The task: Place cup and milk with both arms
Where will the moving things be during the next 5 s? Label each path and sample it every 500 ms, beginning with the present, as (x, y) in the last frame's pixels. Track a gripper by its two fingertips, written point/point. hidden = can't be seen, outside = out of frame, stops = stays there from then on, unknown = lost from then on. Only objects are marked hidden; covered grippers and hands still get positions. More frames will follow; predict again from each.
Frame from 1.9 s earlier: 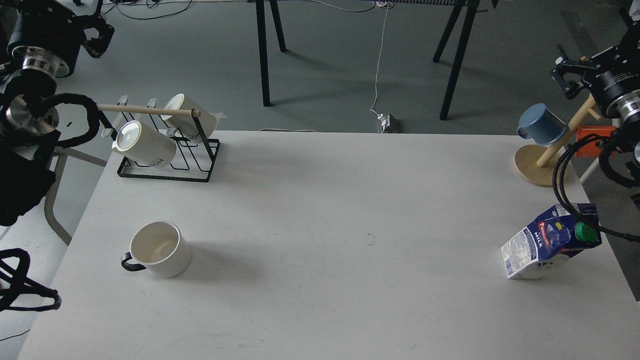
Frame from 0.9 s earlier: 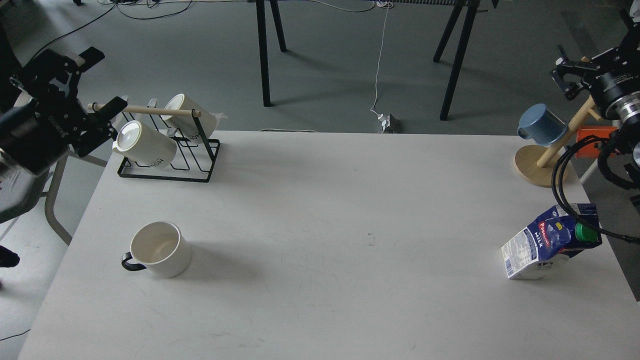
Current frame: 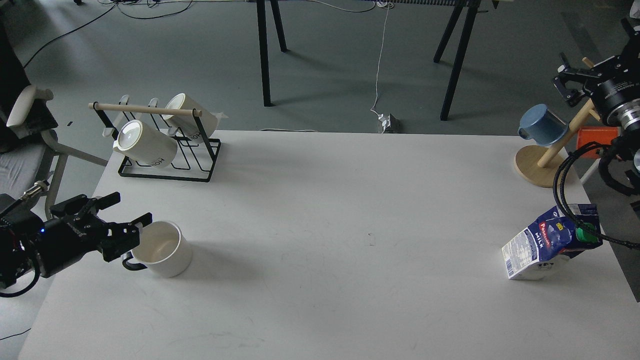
white mug with black handle: (159, 249) (158, 248) (157, 247) (188, 224) (266, 208) (349, 259) (365, 263) (365, 258) stops
robot's left gripper: (147, 219)/(118, 203) (136, 238)/(113, 228) (139, 236)/(136, 235) (156, 218)/(155, 217) (260, 177)/(259, 177) (345, 239)/(344, 238) (363, 247)/(360, 245) (357, 243)/(351, 238) (355, 208)/(325, 188) outside/(207, 24) outside
robot's right gripper: (615, 25)/(560, 55) (617, 30)/(561, 59) (617, 38)/(562, 66) (617, 39)/(562, 67) outside/(585, 37) outside/(587, 23) outside/(591, 22) outside/(591, 23) outside/(591, 24) outside/(610, 5) outside

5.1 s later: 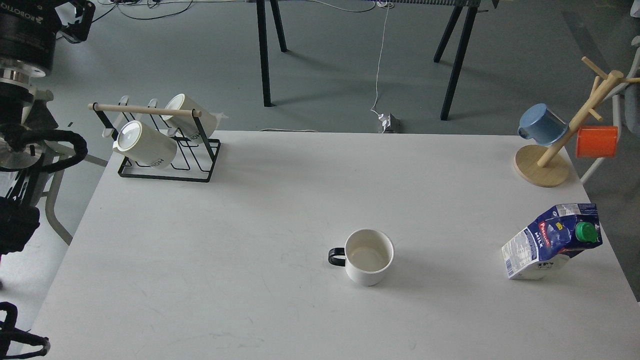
blue and white milk carton: (550, 241) (550, 241) (550, 241) (550, 241) (550, 241) (550, 241) (550, 241) (541, 238) (489, 219) (425, 222) (423, 232)
robot's left gripper: outside outside outside/(98, 0) outside/(91, 11) outside/(89, 18) outside/(89, 31) outside/(86, 30) outside/(80, 28) outside/(67, 25) outside/(64, 28) outside/(66, 32)
robot's right gripper: outside outside outside/(636, 313) (600, 293)/(551, 307) (578, 272)/(528, 280) (573, 260)/(523, 267) (574, 241)/(524, 248) (545, 239)/(516, 243) (496, 218)/(466, 225) (430, 221)/(401, 232) (431, 231)/(396, 244)

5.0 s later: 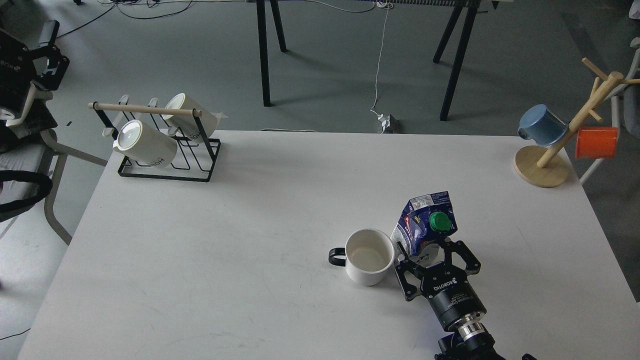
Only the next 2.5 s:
robot's left gripper: outside/(66, 32) outside/(66, 32) outside/(64, 30) outside outside/(56, 36) outside/(105, 20)
robot's right gripper: (431, 230)/(396, 244) (437, 235)/(396, 250) (445, 254)/(405, 270) (543, 230)/(498, 248) outside/(581, 91) (618, 3)/(556, 33)

